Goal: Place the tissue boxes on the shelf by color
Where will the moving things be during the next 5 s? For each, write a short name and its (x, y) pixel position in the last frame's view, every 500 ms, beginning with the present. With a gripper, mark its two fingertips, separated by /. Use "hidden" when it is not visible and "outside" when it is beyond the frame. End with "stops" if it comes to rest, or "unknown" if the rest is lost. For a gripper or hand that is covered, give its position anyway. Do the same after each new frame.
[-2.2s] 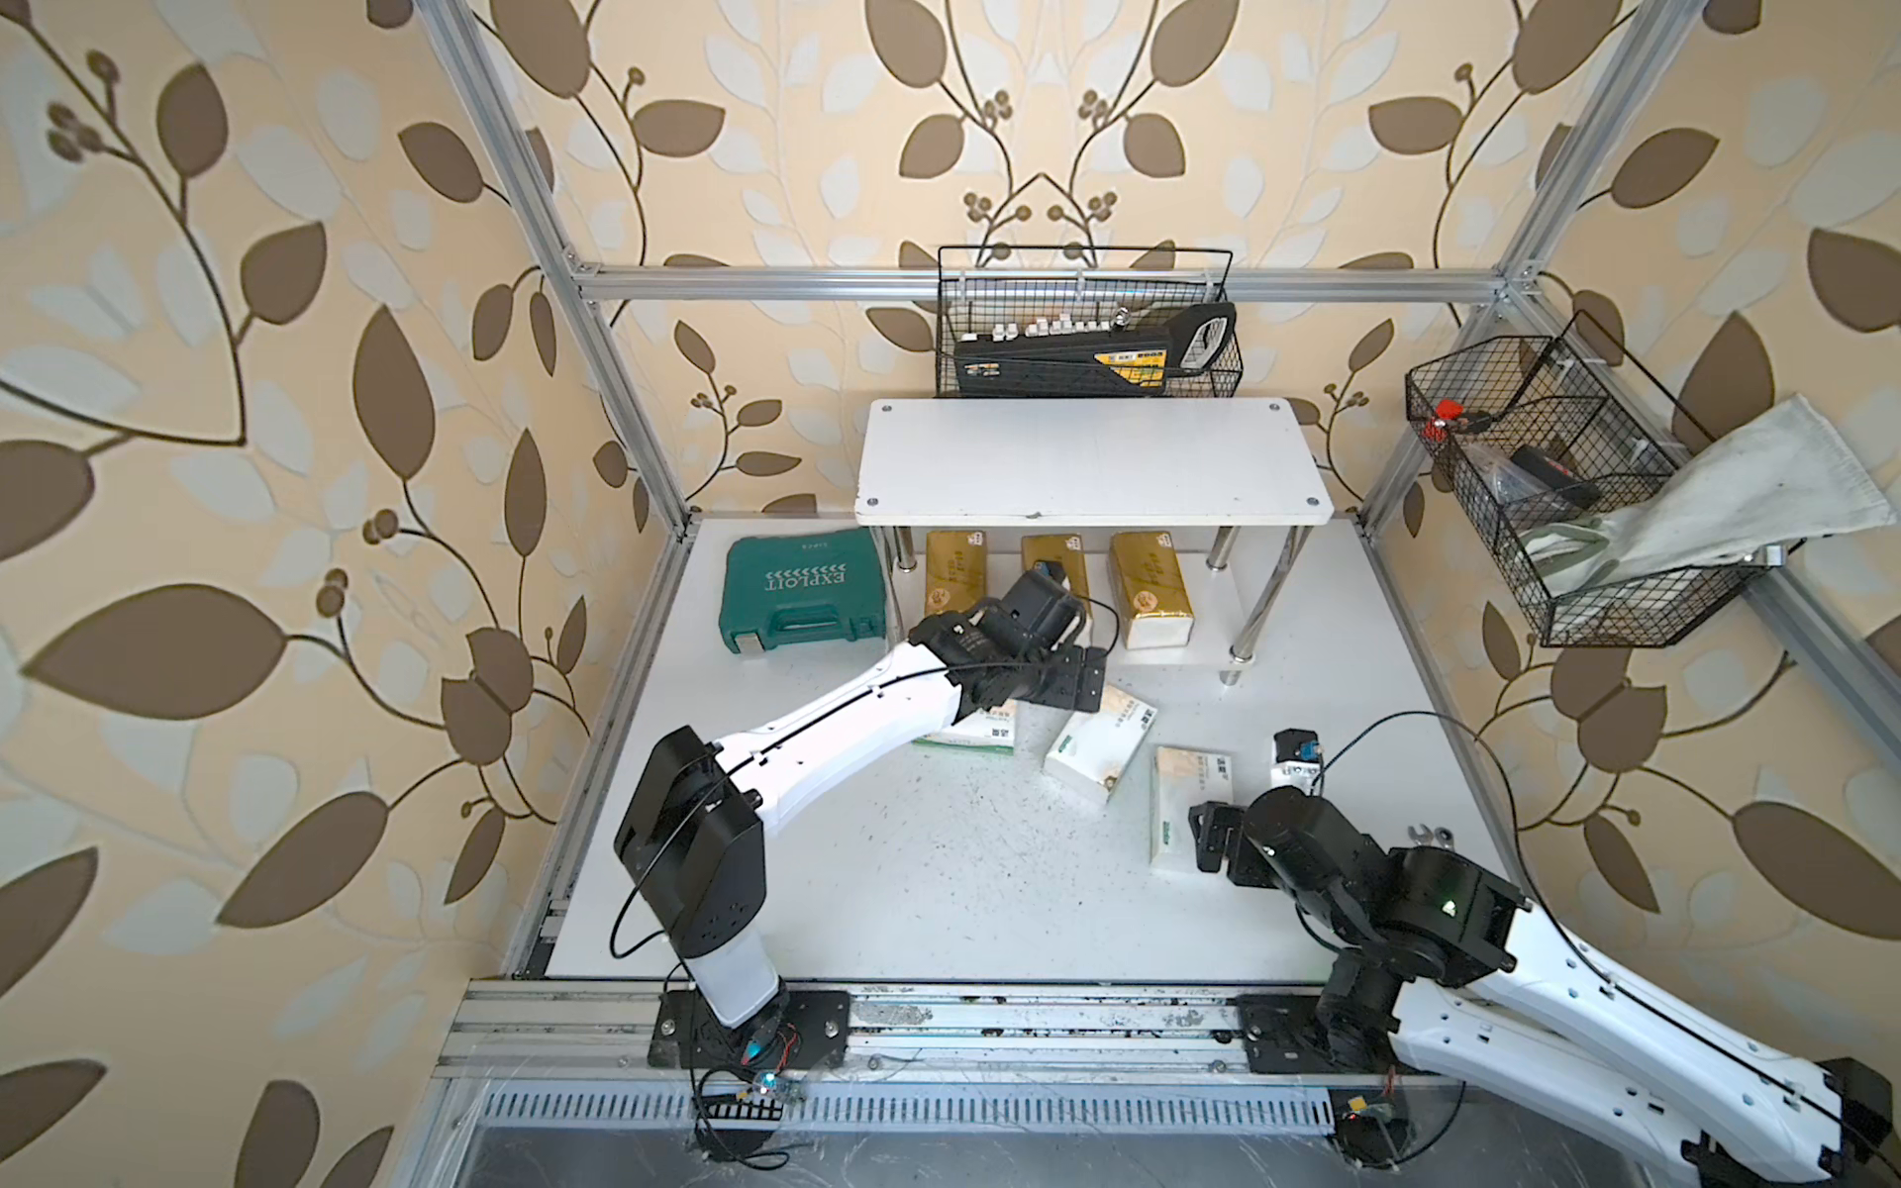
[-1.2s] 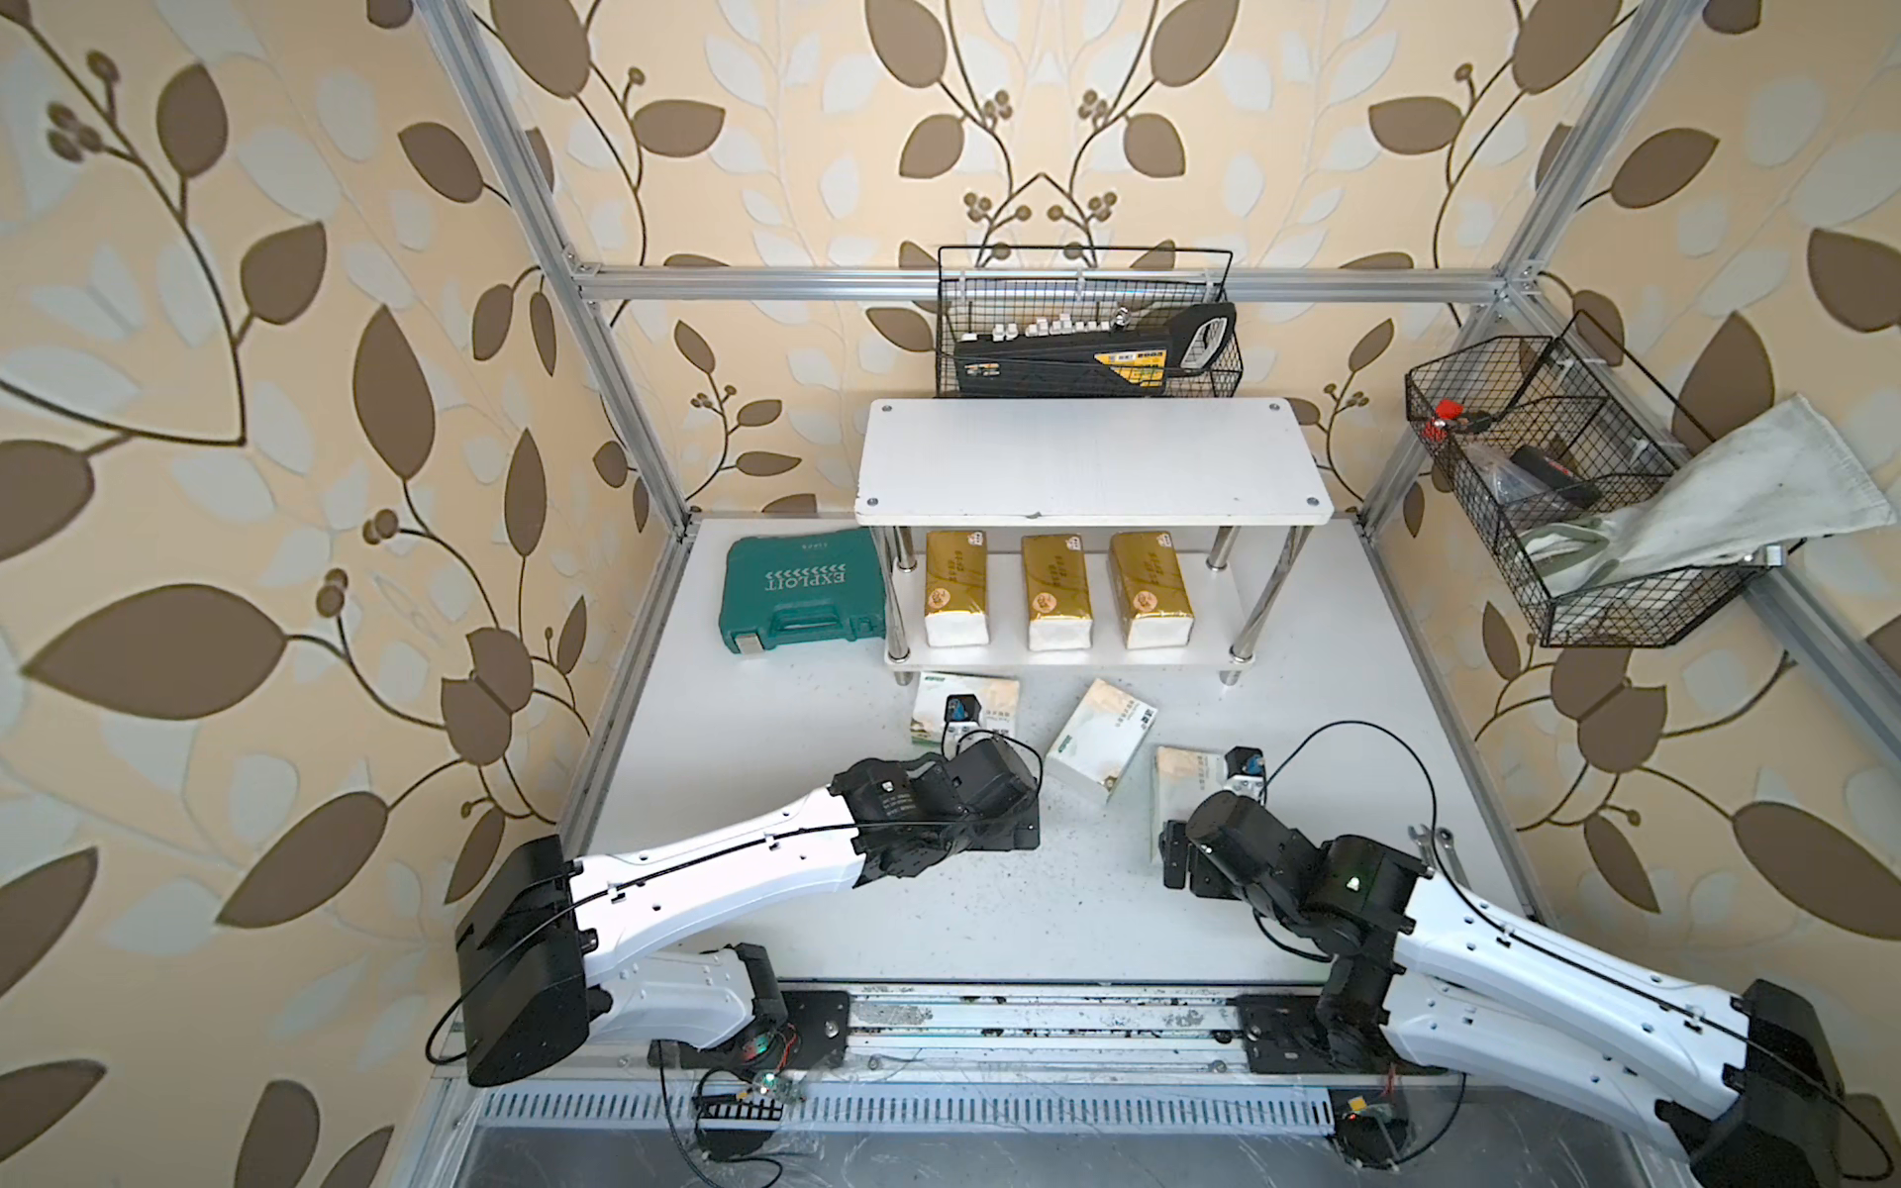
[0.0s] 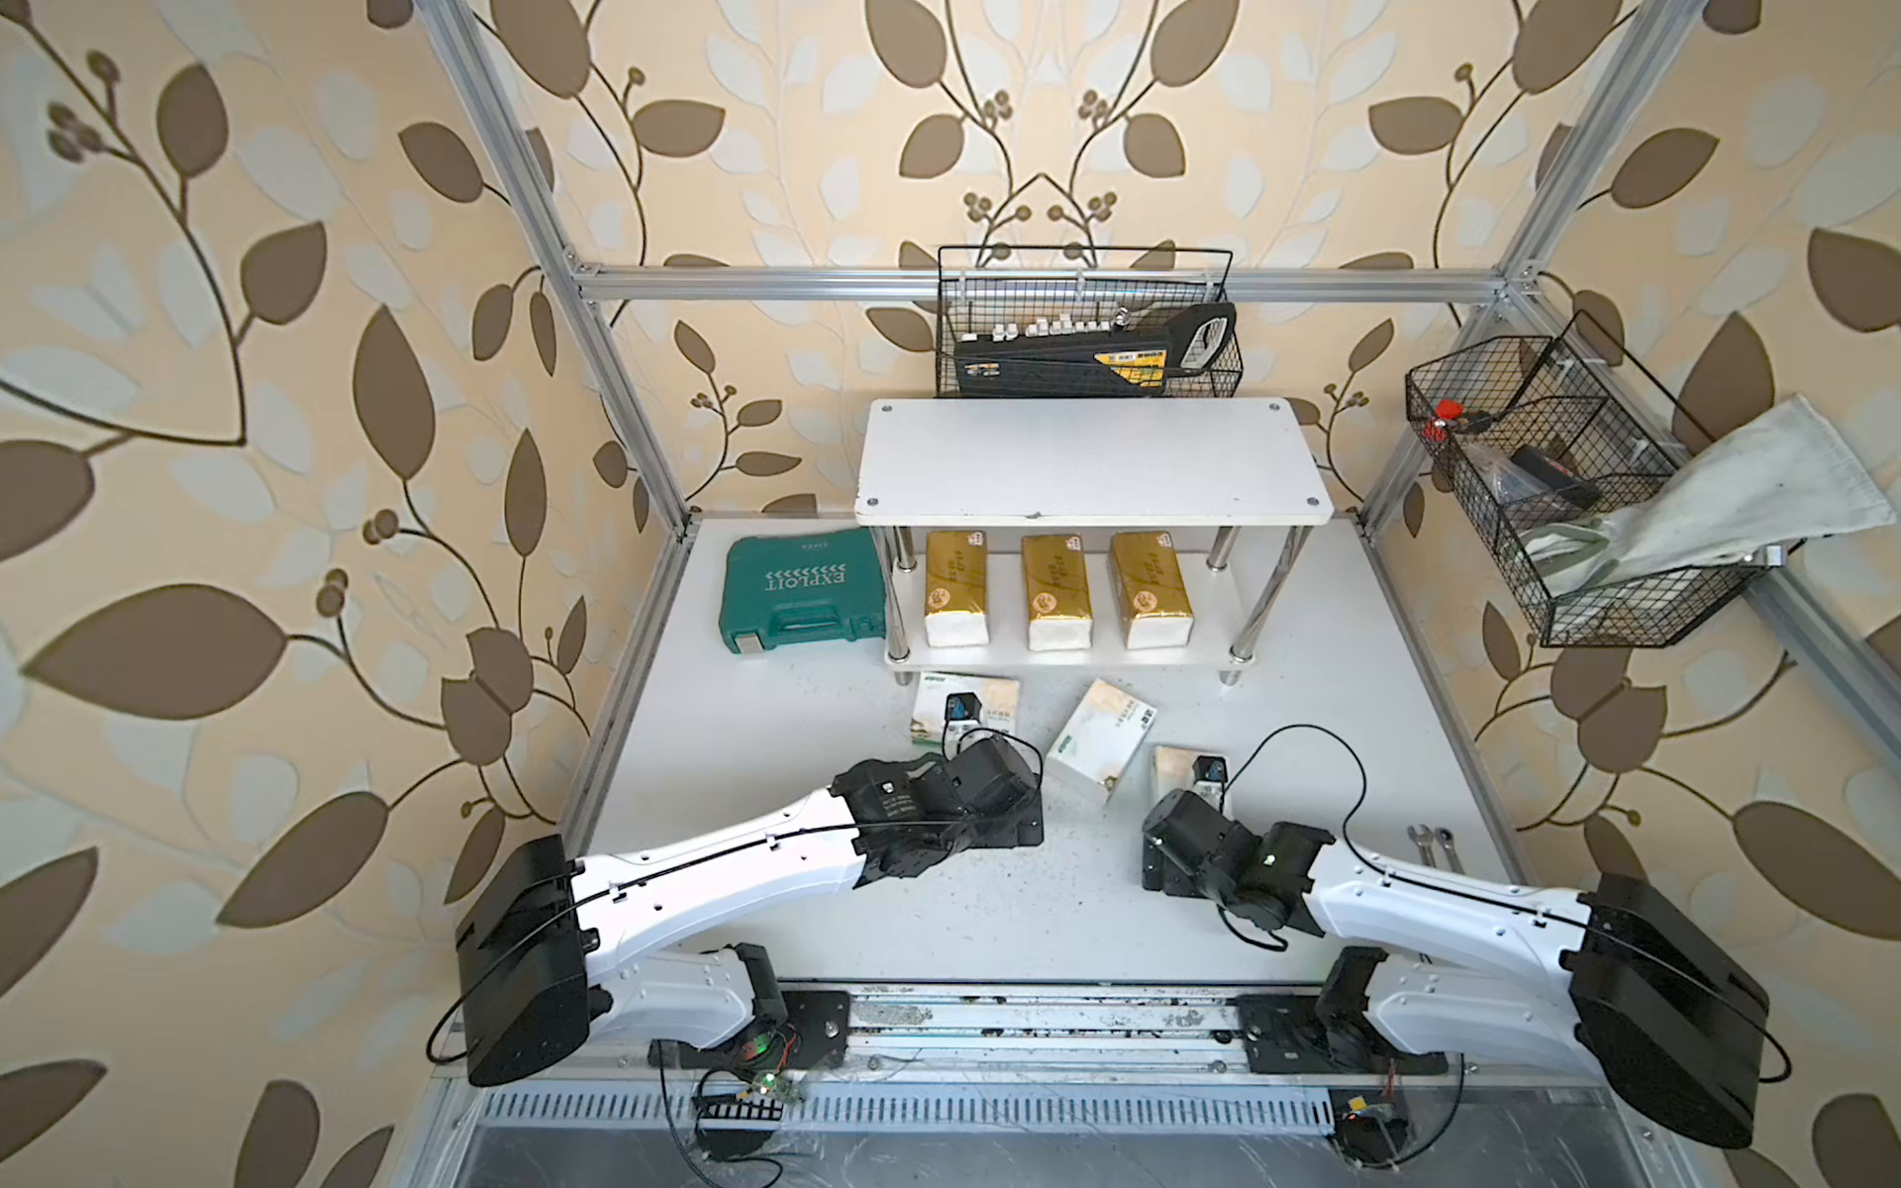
white tissue pack: (1191, 805) (1197, 802) (1194, 731) (1217, 574) (1245, 437) (1211, 437) stops
robot's left gripper: (955, 804)/(1036, 802) (945, 787)/(1028, 785) (958, 677)/(1049, 677) (945, 543)/(1040, 543) (968, 523)/(1061, 525) (978, 532)/(1069, 536) (979, 544)/(1069, 549) (979, 549)/(1069, 552) (980, 552)/(1069, 554) (957, 625)/(1042, 627) (933, 759)/(1015, 759)
robot's right gripper: (1150, 852)/(1223, 858) (1163, 852)/(1227, 861) (1167, 803)/(1229, 801) (1161, 643)/(1231, 634) (1195, 496)/(1265, 500) (1177, 495)/(1248, 494) (1171, 483)/(1246, 481) (1163, 473)/(1247, 475) (1181, 483)/(1267, 487) (1153, 635)/(1236, 631) (1066, 764)/(1146, 778)

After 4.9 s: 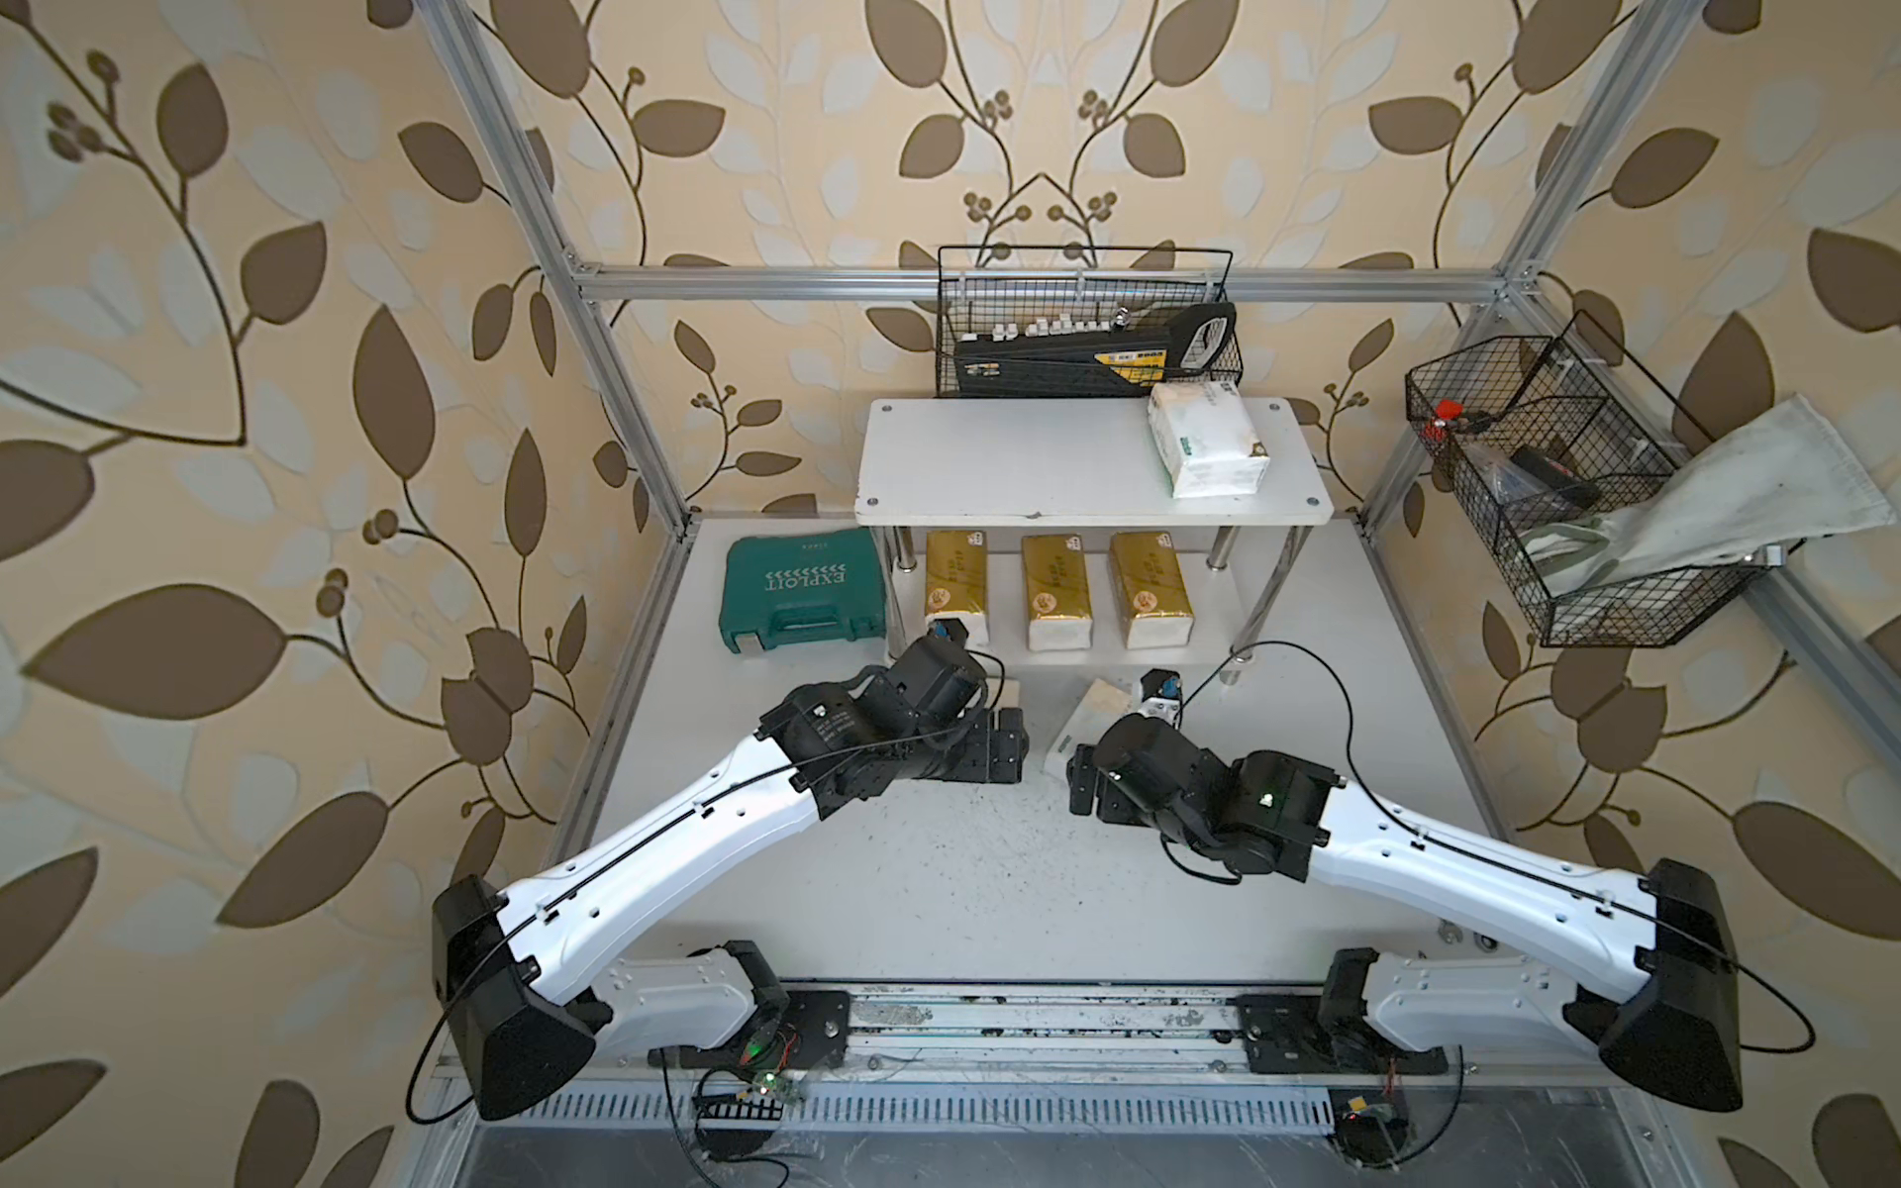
white tissue pack: (1099, 740) (1099, 740) (1099, 740) (1101, 738) (1107, 732) (1107, 729) (1105, 727) (1111, 725) (1111, 730) (1110, 646) (1084, 507)
robot's left gripper: (942, 741)/(1024, 743) (891, 788)/(971, 770) (887, 785)/(965, 764) (893, 782)/(971, 762) (907, 781)/(985, 761) (913, 776)/(990, 757) (913, 778)/(991, 758) (923, 760)/(1000, 739) (931, 699)/(1013, 681) (919, 618)/(1006, 604) (879, 573)/(966, 553)
robot's right gripper: (1072, 768)/(1153, 778) (1051, 758)/(1126, 783) (1059, 741)/(1130, 771) (1057, 747)/(1128, 776) (1080, 754)/(1151, 780) (1072, 770)/(1145, 783) (1073, 772)/(1136, 774) (1081, 773)/(1139, 776) (1092, 804)/(1153, 798) (1088, 730)/(1151, 720) (1054, 580)/(1122, 573)

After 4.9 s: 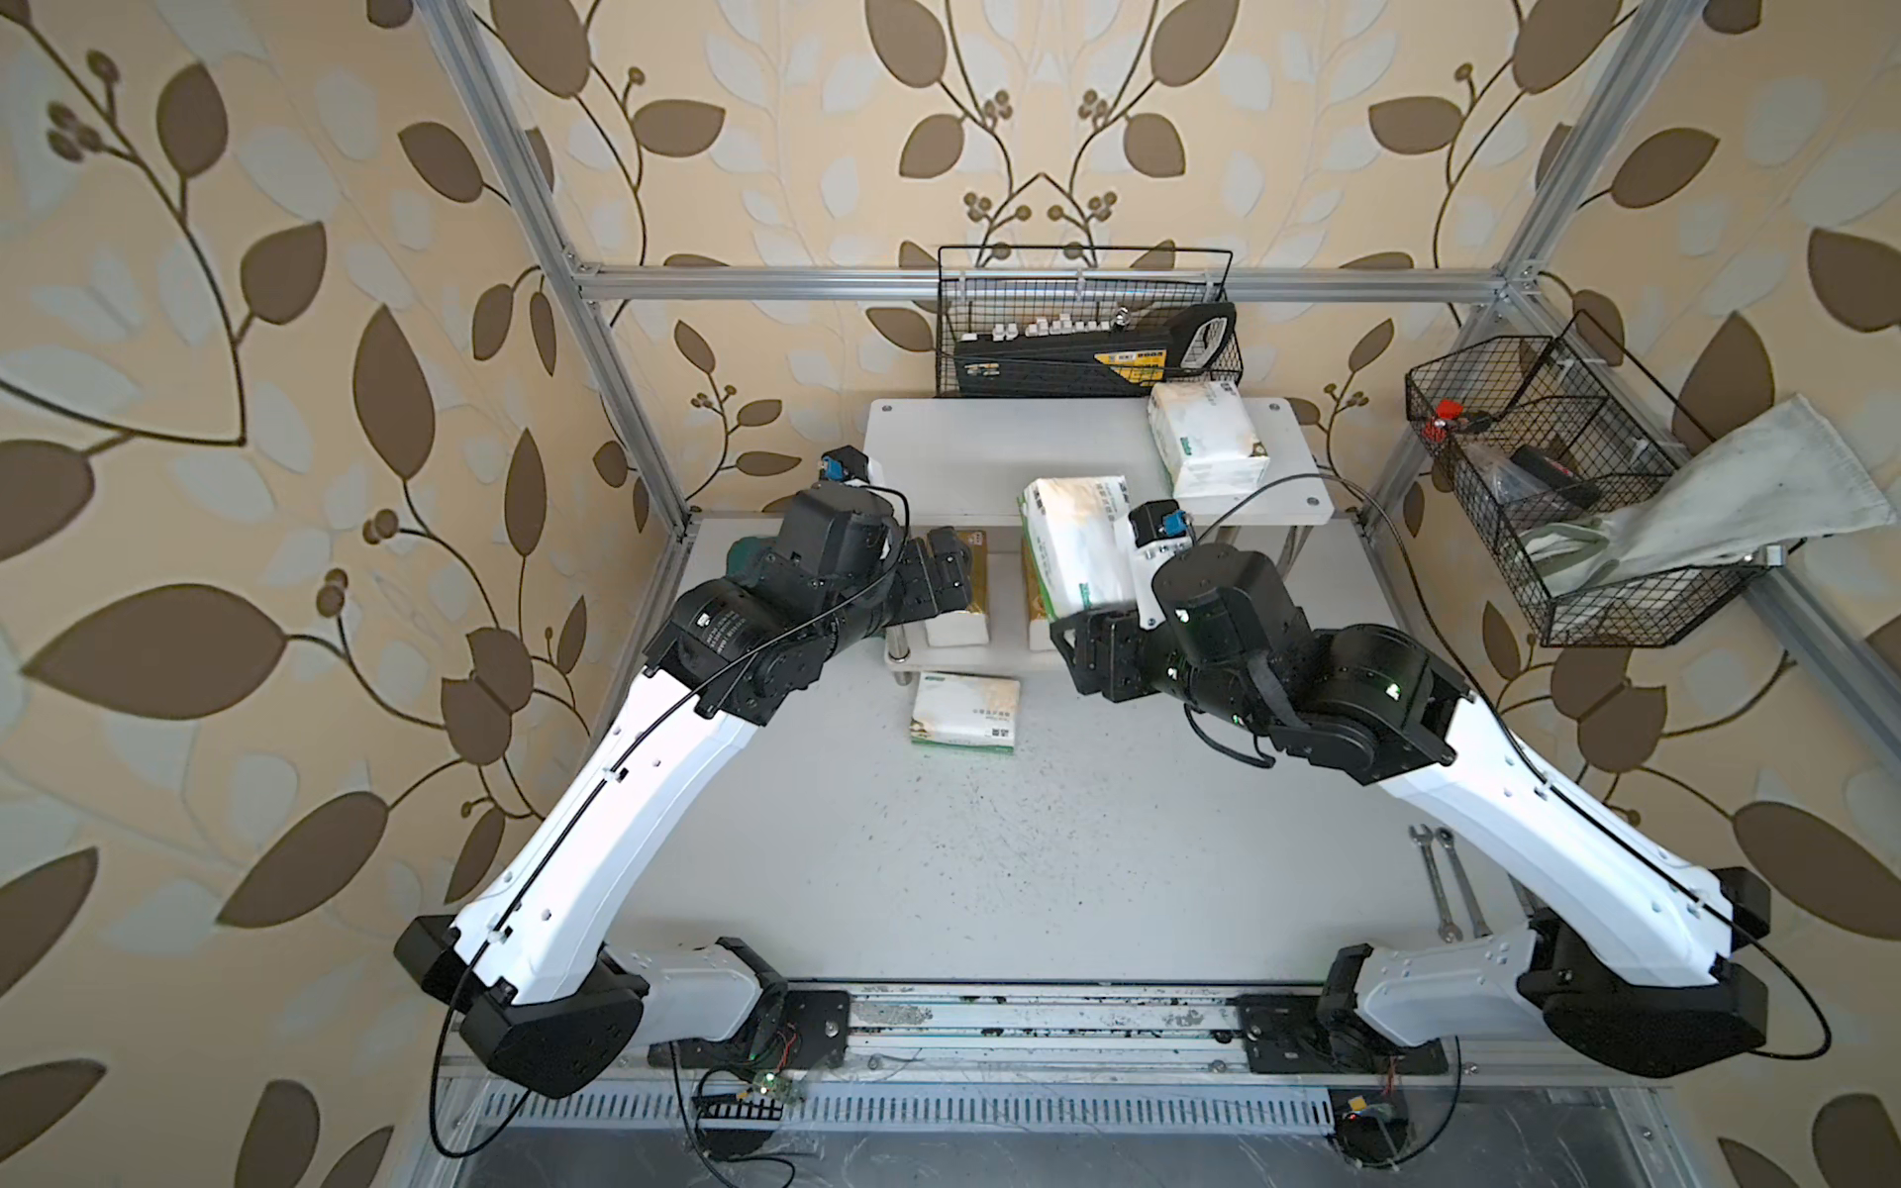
white tissue pack: (1084, 552) (1081, 459) (1074, 435) stops
robot's left gripper: (883, 576)/(969, 556) (879, 575)/(966, 556) (876, 591)/(962, 573) (880, 594)/(965, 575) (883, 596)/(968, 577) (884, 599)/(968, 579) (885, 603)/(968, 583) (884, 610)/(967, 588) (883, 614)/(966, 593) (875, 649)/(956, 629) (860, 764)/(937, 742)
robot's right gripper: (1055, 629)/(1123, 617) (1044, 497)/(1114, 496) (1037, 489)/(1108, 490) (1036, 478)/(1120, 482) (1029, 479)/(1113, 485) (1045, 470)/(1131, 477) (1022, 483)/(1105, 493) (995, 495)/(1075, 506) (985, 488)/(1064, 500) (981, 507)/(1059, 516) (1066, 670)/(1139, 668)

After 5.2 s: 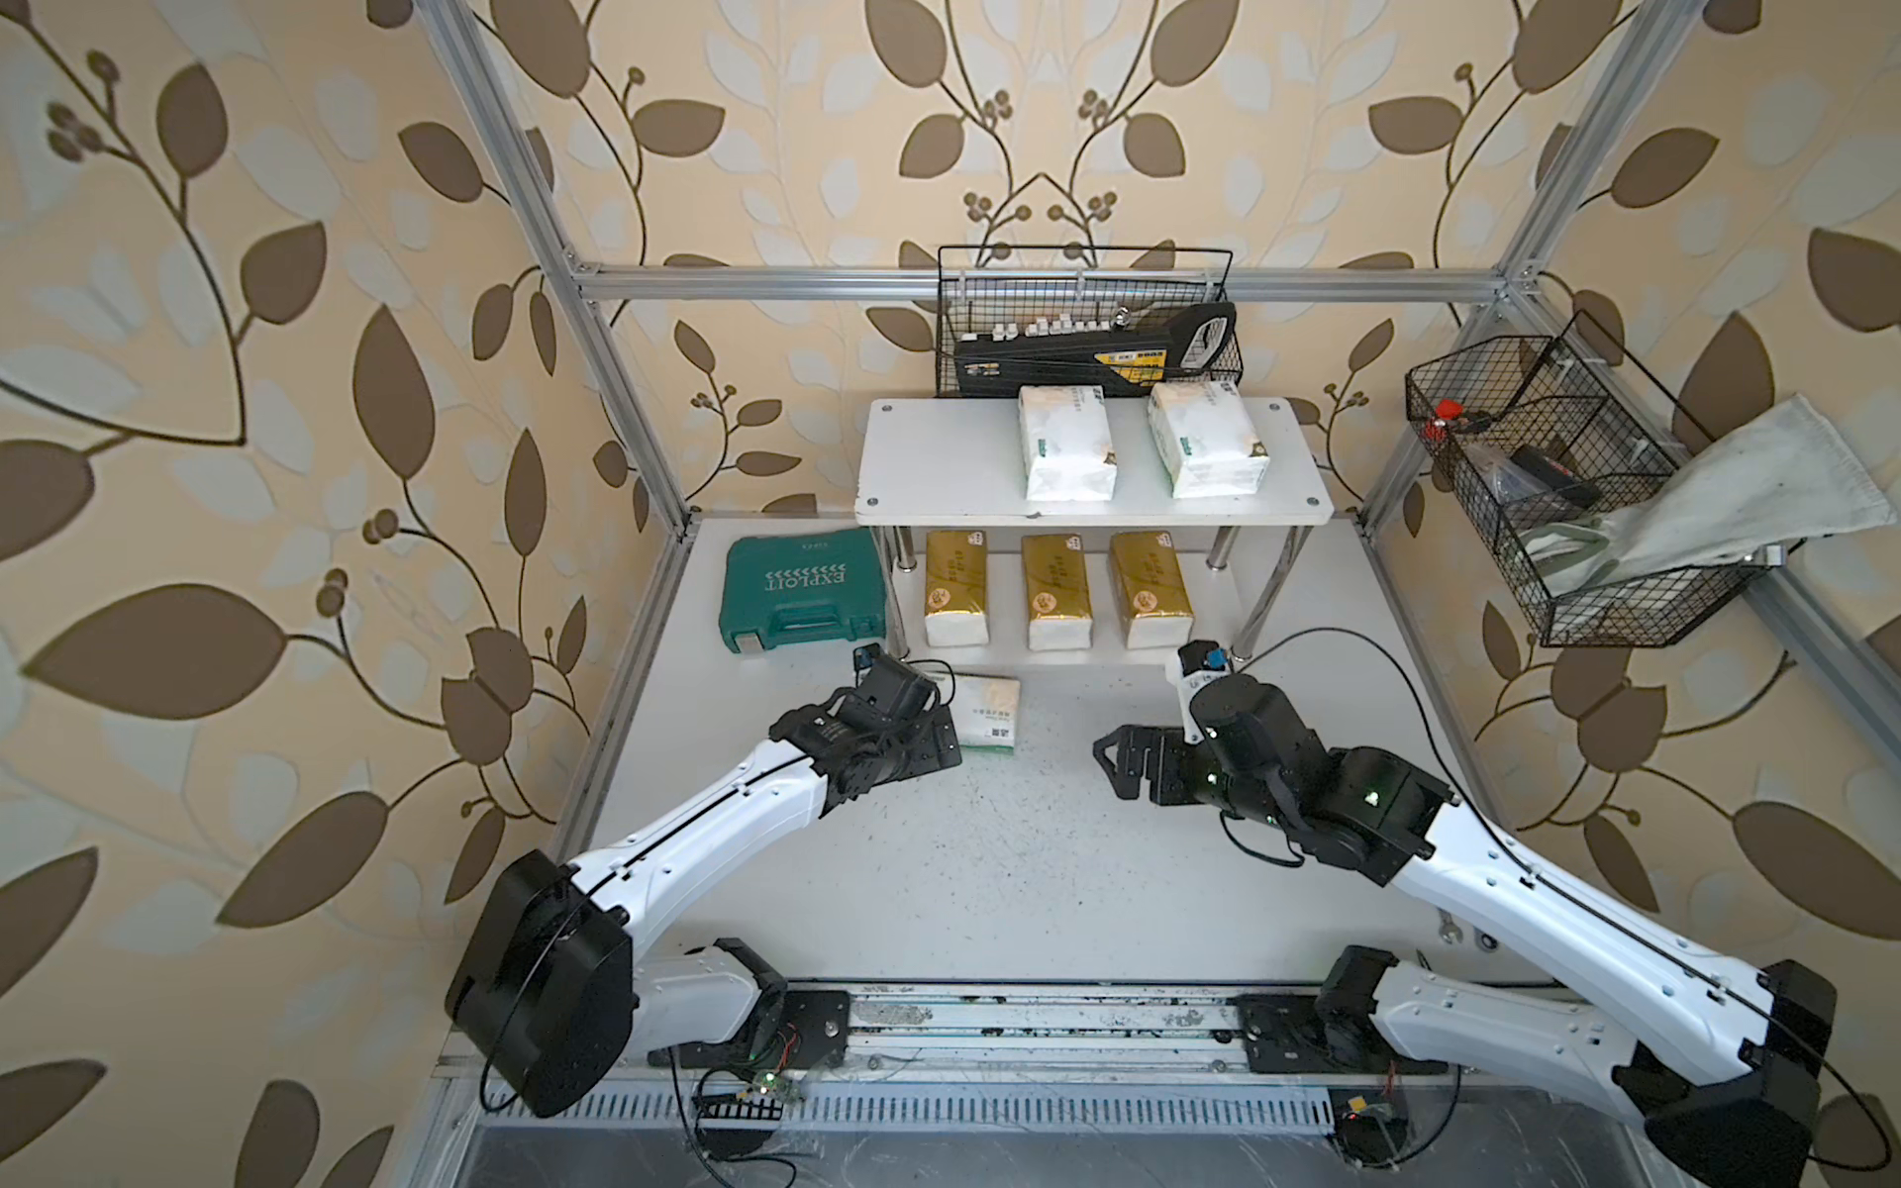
white tissue pack: (965, 710) (965, 707) (1031, 725) (1054, 737) stops
robot's left gripper: (875, 758)/(948, 738) (893, 723)/(961, 711) (991, 748)/(1057, 752) (927, 741)/(1003, 741) (894, 727)/(972, 723) (856, 735)/(936, 725) (896, 729)/(974, 724) (1001, 735)/(1077, 749) (1020, 749)/(1094, 757) stops
robot's right gripper: (1097, 749)/(1171, 749) (1126, 777)/(1199, 785) (1122, 783)/(1197, 791) (1126, 784)/(1201, 793) (1090, 801)/(1166, 803) (1017, 769)/(1094, 772) (1054, 749)/(1132, 759) (1161, 769)/(1241, 790) (1187, 776)/(1266, 801) stops

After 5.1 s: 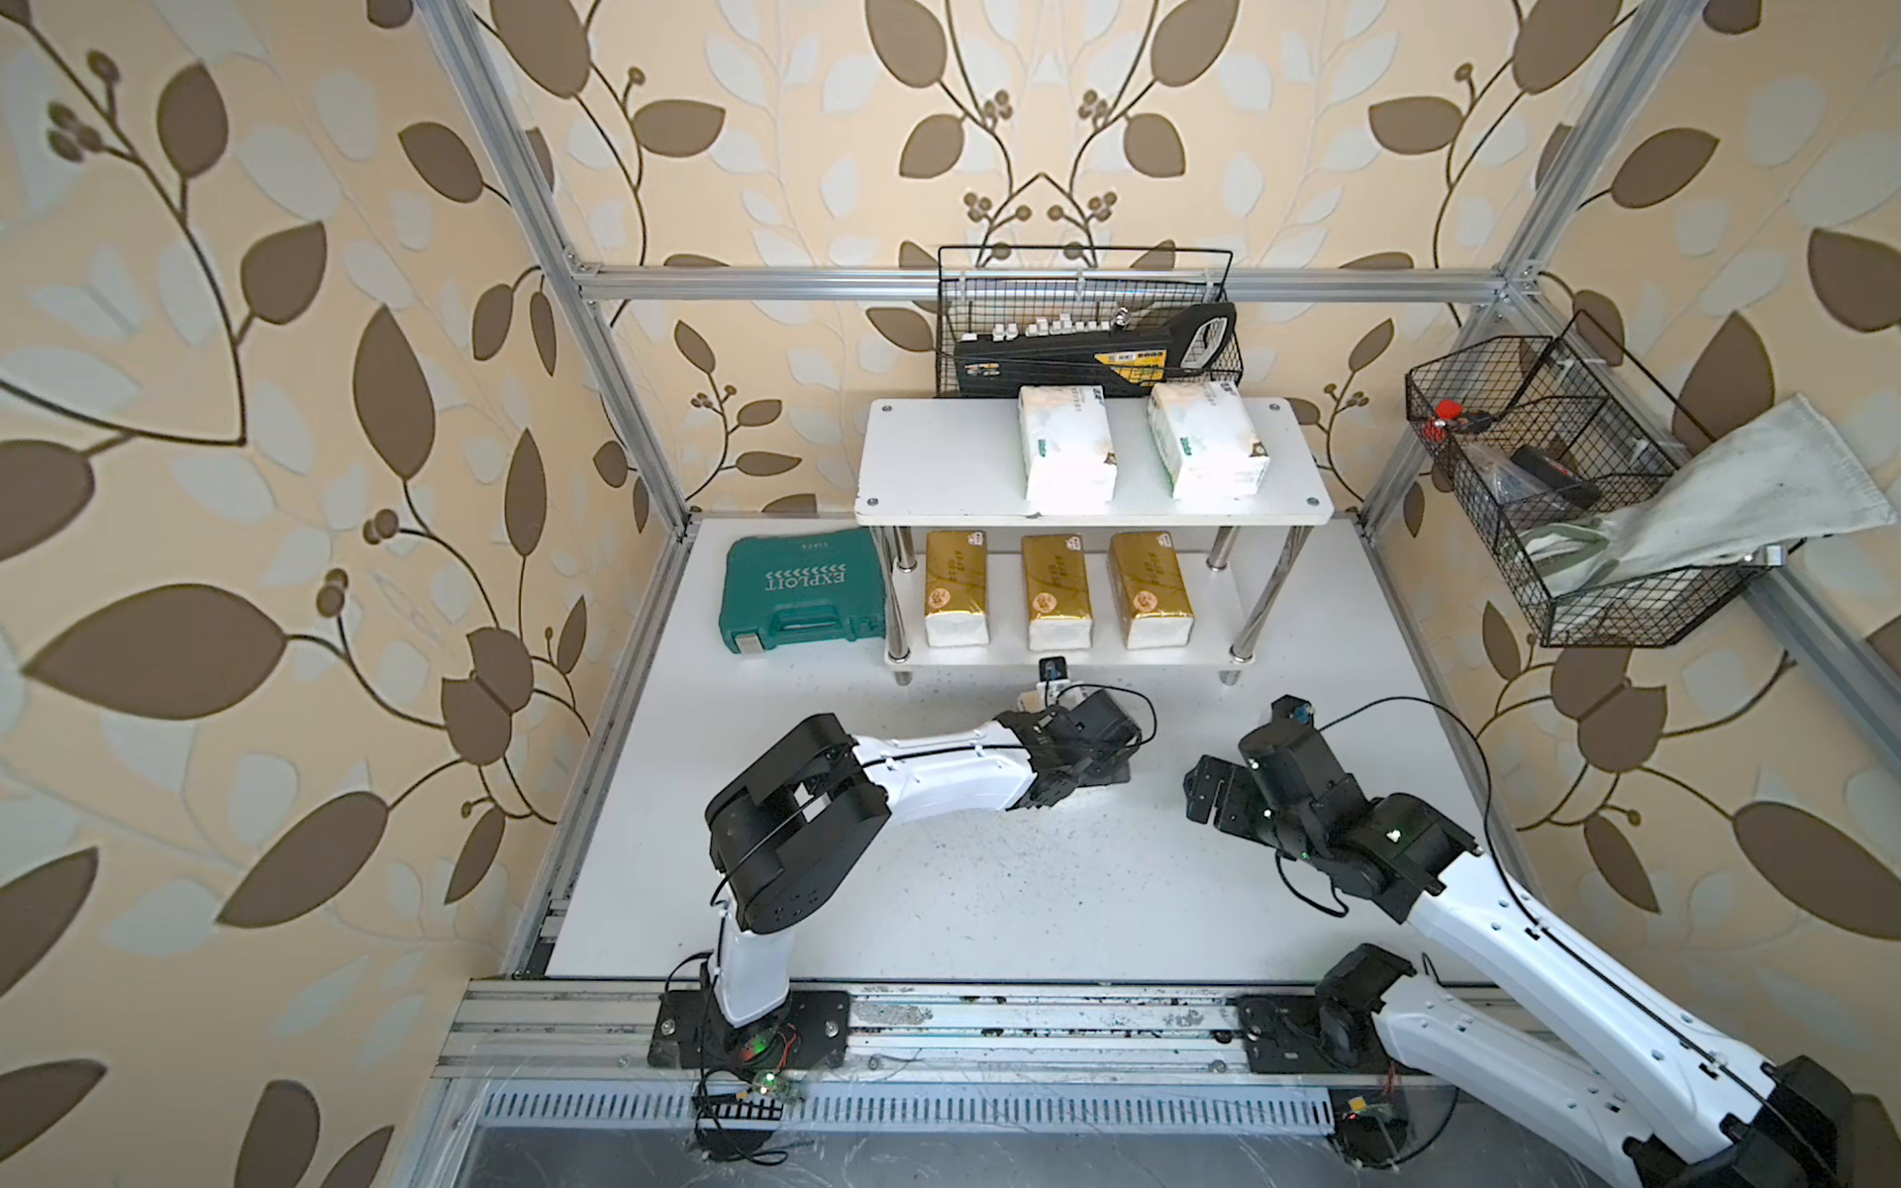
white tissue pack: (1051, 740) hidden hidden hidden hidden (1049, 734) (1049, 734) (1049, 734) (1047, 734) (1026, 698) (993, 638)
robot's left gripper: (1038, 755)/(1110, 748) (1043, 756)/(1115, 745) (994, 763)/(1066, 752) (1000, 749)/(1074, 760) (993, 749)/(1065, 758) (1003, 745)/(1075, 754) (1004, 743)/(1077, 749) (1003, 751)/(1074, 754) (1009, 752)/(1066, 755) (998, 762)/(1059, 769) (943, 728)/(1014, 731)

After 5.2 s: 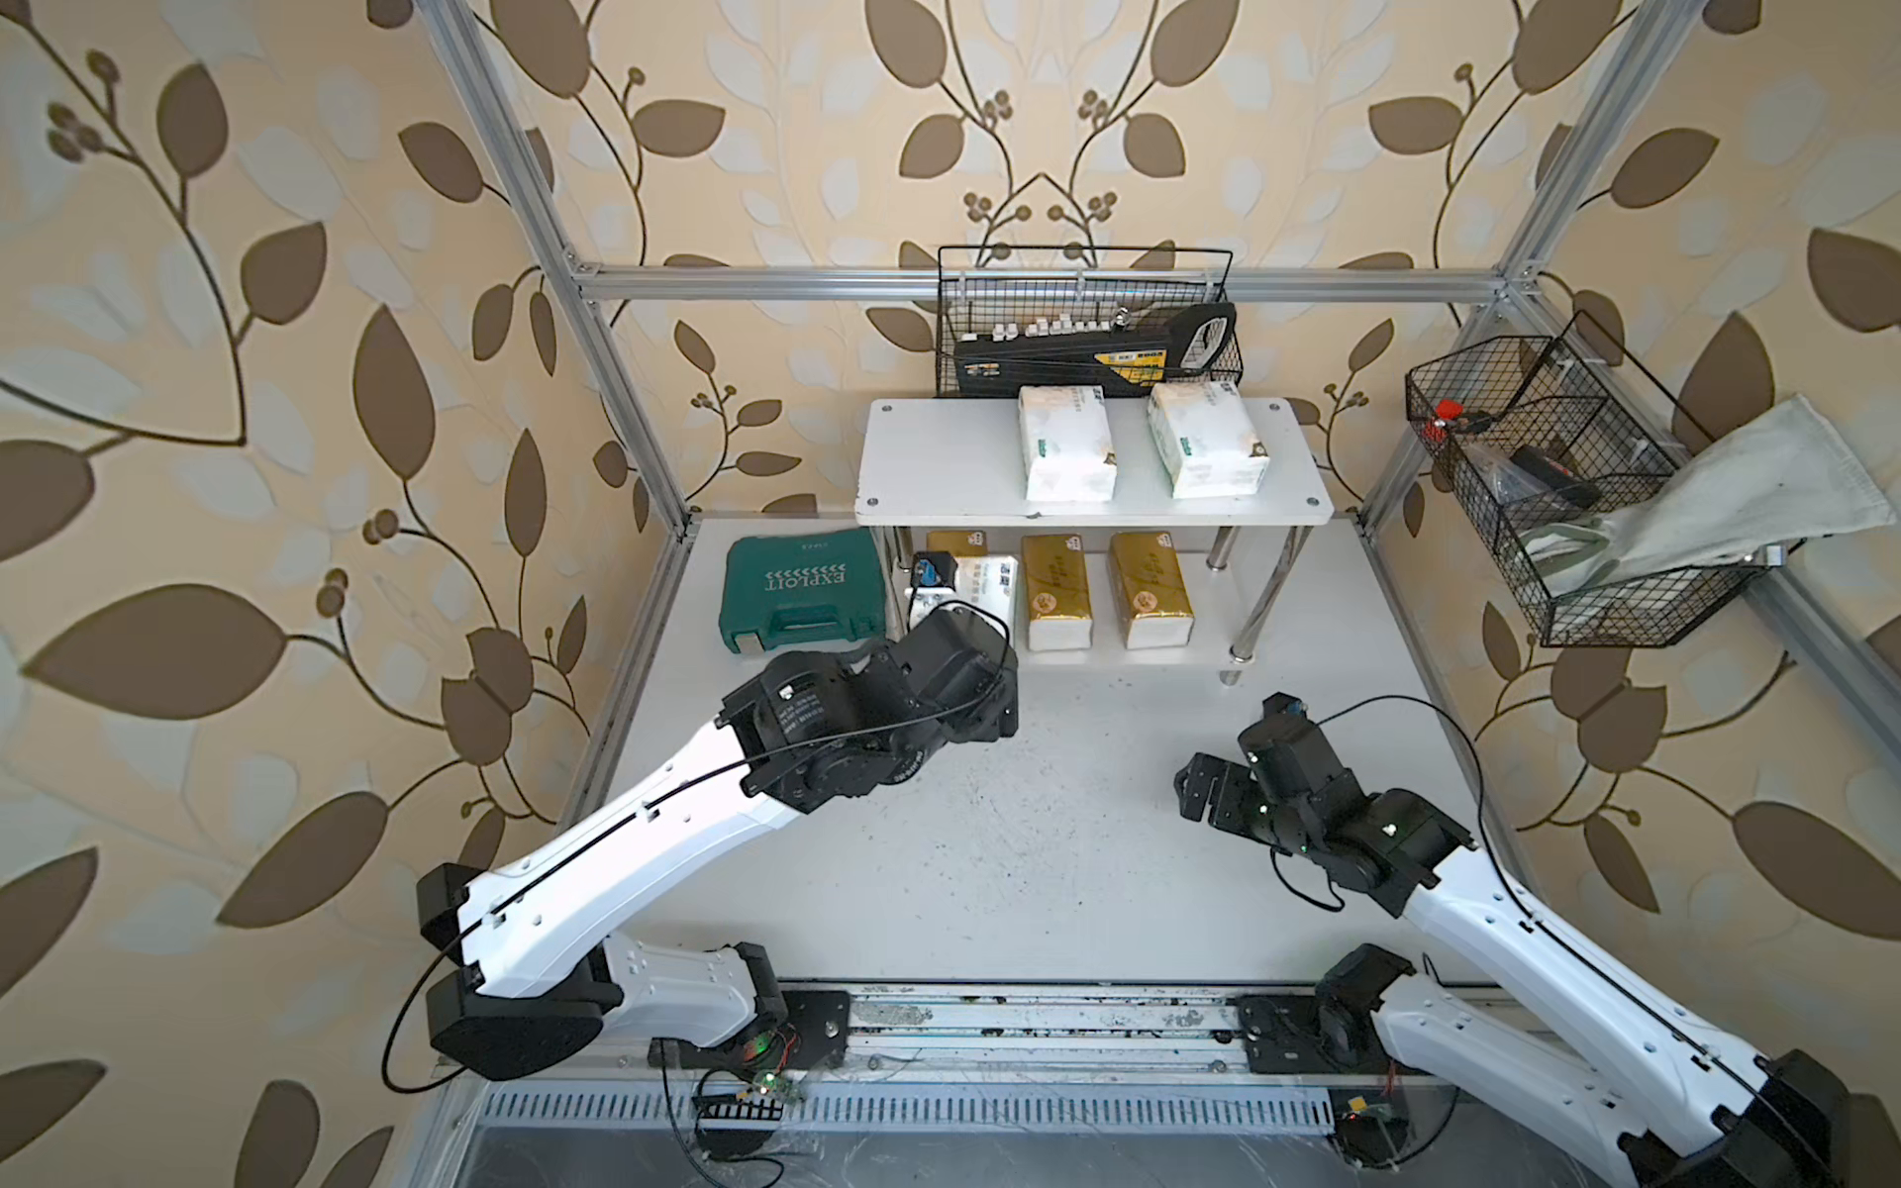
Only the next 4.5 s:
white tissue pack: (980, 615) (923, 479) (914, 436) (931, 423) (945, 431) stops
robot's left gripper: (929, 669)/(1005, 671) (891, 507)/(966, 498) (877, 485)/(949, 475) (900, 467)/(969, 460) (899, 468)/(981, 458) (905, 471)/(986, 455) (914, 478)/(998, 466) (899, 469)/(986, 461) (910, 468)/(998, 459) (908, 458)/(998, 447)
robot's right gripper: (1179, 781)/(1254, 805) (1150, 740)/(1221, 760) (1093, 728)/(1162, 724) (1095, 727)/(1166, 721) stops

